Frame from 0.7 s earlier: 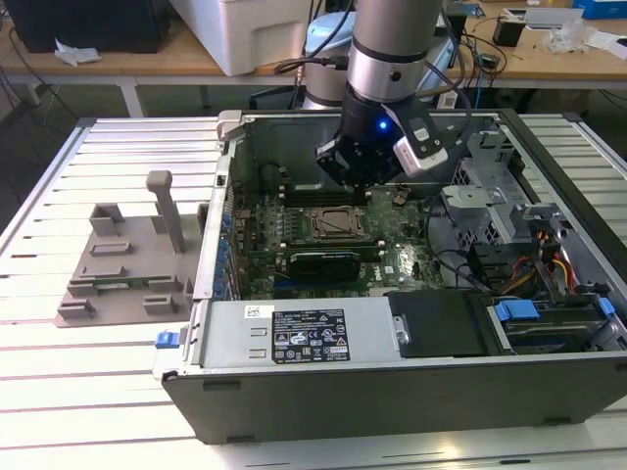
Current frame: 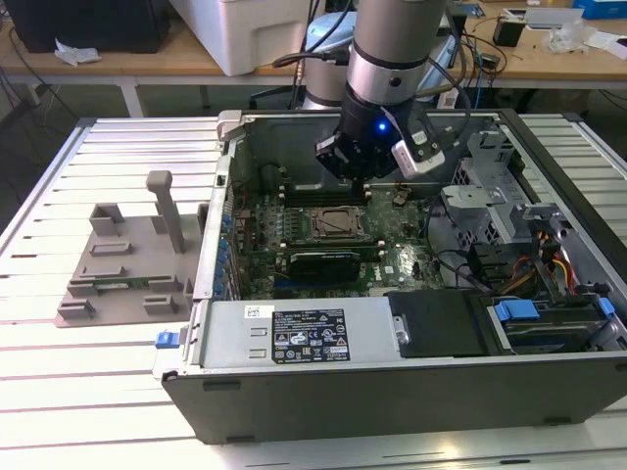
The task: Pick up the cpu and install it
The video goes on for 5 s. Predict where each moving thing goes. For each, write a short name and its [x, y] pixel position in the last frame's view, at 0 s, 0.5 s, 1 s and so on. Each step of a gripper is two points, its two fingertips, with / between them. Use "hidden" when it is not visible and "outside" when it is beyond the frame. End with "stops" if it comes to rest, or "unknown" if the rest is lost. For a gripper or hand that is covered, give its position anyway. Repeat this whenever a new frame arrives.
gripper: [354, 192]/[353, 192] [354, 193]/[353, 193] [353, 194]/[353, 194] [353, 196]/[353, 196] [353, 199]/[352, 199] [352, 207]/[352, 207] [346, 216]/[345, 216] [334, 221]/[333, 221] [327, 227]/[327, 227] [322, 234]/[322, 234] [311, 239]/[311, 239]

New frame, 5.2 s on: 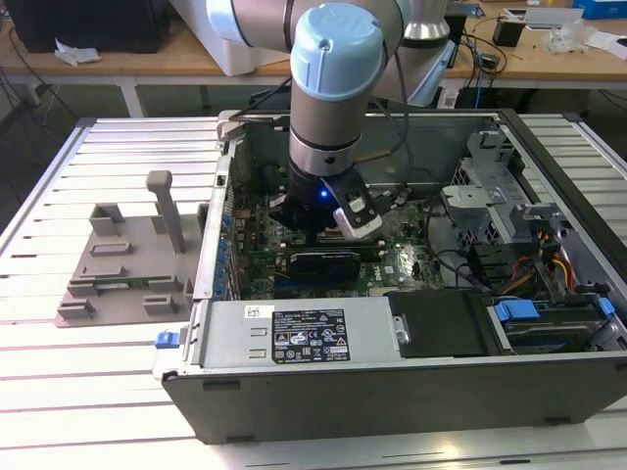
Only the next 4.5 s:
gripper: [310, 238]/[310, 238] [310, 235]/[309, 235] [310, 233]/[309, 233] [320, 224]/[319, 224] [329, 222]/[329, 222] [332, 224]/[332, 224] [336, 222]/[336, 222] [337, 216]/[337, 216] [338, 210]/[338, 210] [338, 205]/[338, 205]

